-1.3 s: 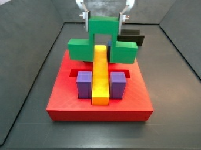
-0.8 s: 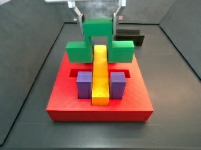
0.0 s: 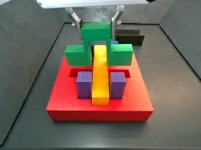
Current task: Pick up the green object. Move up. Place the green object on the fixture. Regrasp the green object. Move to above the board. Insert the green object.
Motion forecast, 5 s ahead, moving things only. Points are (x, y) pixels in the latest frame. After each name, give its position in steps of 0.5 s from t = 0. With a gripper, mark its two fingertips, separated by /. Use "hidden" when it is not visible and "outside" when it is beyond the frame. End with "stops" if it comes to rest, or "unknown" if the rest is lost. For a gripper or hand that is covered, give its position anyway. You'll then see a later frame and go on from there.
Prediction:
green arch-shaped block: (98, 46) (97, 49) (97, 49) (97, 50) (97, 50) (101, 51) (100, 52) (98, 55) (98, 56) (98, 58) (98, 58)
gripper: (105, 37)/(89, 37) (104, 39)/(88, 39) (104, 39)/(88, 40) (104, 40)/(88, 41) (104, 40)/(88, 41) (108, 41)/(92, 42) (107, 42)/(90, 43) (105, 45)/(89, 46) (105, 48)/(90, 48) (105, 50)/(89, 50) (105, 49)/(90, 49)

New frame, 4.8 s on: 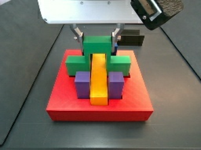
gripper: (105, 49)/(90, 49) (105, 49)/(90, 49) (109, 50)/(94, 50) (109, 51)/(93, 51) (109, 51)/(93, 51) (109, 51)/(94, 51) (109, 51)/(94, 51) (108, 52)/(92, 53) stops

